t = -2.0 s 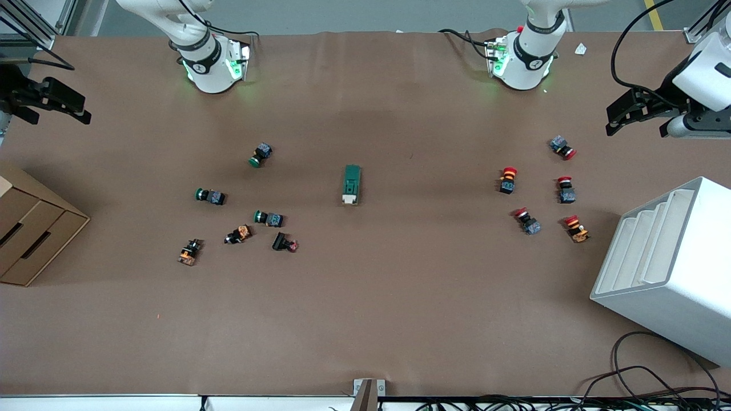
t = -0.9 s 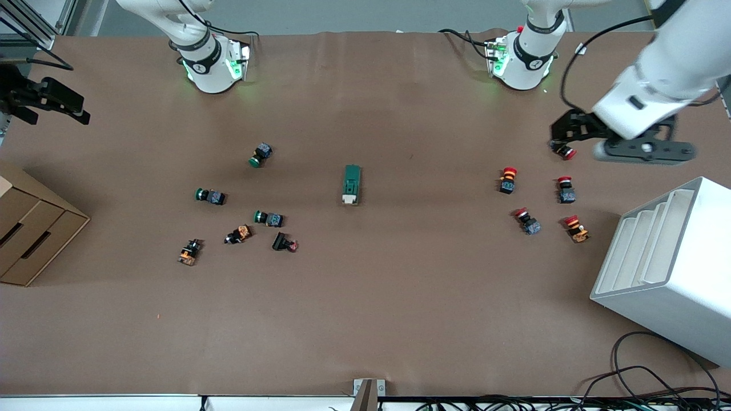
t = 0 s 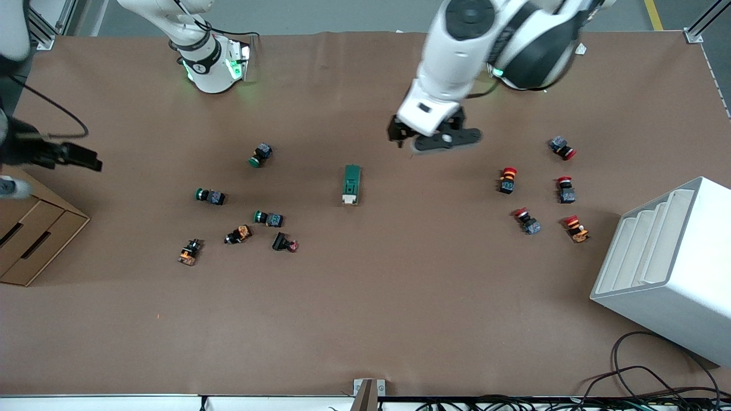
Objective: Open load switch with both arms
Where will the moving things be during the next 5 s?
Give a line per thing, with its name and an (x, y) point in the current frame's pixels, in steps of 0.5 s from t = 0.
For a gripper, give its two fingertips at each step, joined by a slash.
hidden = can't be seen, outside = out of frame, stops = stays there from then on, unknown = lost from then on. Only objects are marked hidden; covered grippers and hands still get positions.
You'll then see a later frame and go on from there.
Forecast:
robot's left gripper: (402, 145)/(440, 139) (356, 131)/(389, 122) (336, 133)/(365, 126) (340, 155)/(367, 151) (344, 165)/(371, 164) (341, 168)/(368, 168) (340, 173)/(367, 174) stops
robot's right gripper: (55, 164)/(98, 166) (81, 180)/(119, 188) (176, 183)/(206, 205) (253, 189)/(272, 218) (309, 195)/(320, 225) (335, 188)/(342, 217) (345, 179)/(351, 208) (346, 173)/(352, 202) (341, 167)/(347, 195) (339, 161)/(346, 189) (339, 157)/(346, 186)

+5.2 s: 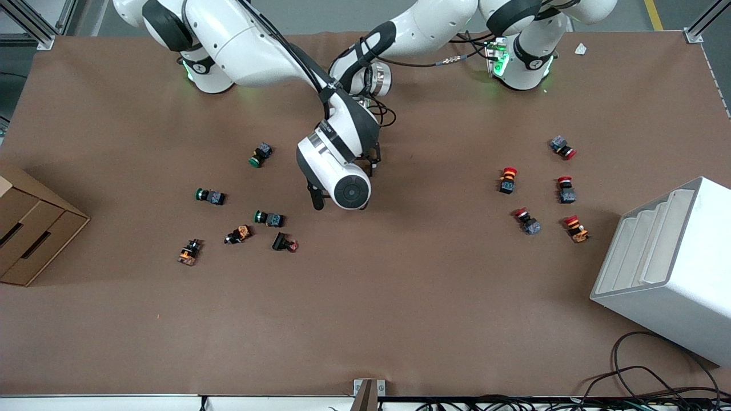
robot's left gripper: (343, 176)/(371, 176) (343, 176)/(371, 176) (343, 176)/(371, 176) (343, 176)/(371, 176) (343, 176)/(371, 176) (343, 176)/(371, 176) (343, 176)/(371, 176) (343, 176)/(371, 176) (341, 174)/(368, 172) (331, 165)/(360, 159) (346, 164)/(381, 154)
robot's right gripper: (339, 156)/(346, 185) (342, 151)/(349, 179) (343, 149)/(351, 177) (342, 146)/(350, 174) (343, 144)/(351, 172) (344, 144)/(352, 171) (343, 148)/(351, 175) (295, 178)/(315, 203) (242, 210)/(271, 228) (156, 234)/(191, 240) (91, 239)/(130, 236)

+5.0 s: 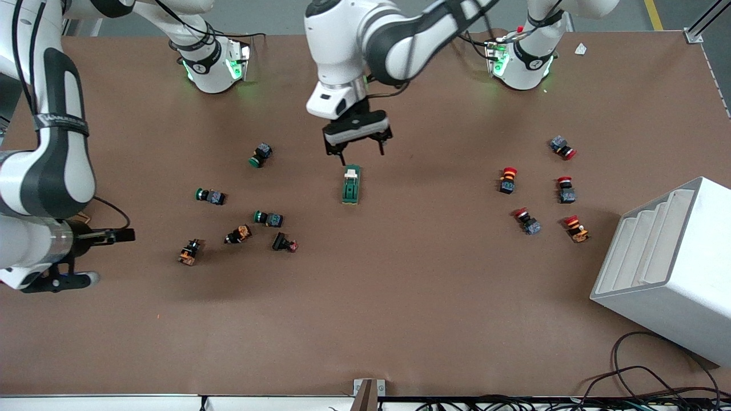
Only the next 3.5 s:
robot's left gripper: (344, 163)/(378, 153) (441, 178)/(483, 166) (544, 177)/(593, 173) (608, 148)/(659, 150) (608, 120)/(658, 123) (607, 115)/(656, 118) (607, 116)/(656, 117) (613, 117)/(662, 118)
robot's right gripper: (94, 239)/(132, 236) (42, 215)/(87, 213) (37, 201)/(84, 201) (51, 195)/(98, 193) (53, 184)/(97, 182) (56, 181)/(101, 178) (40, 147)/(88, 145) (21, 122)/(72, 120)

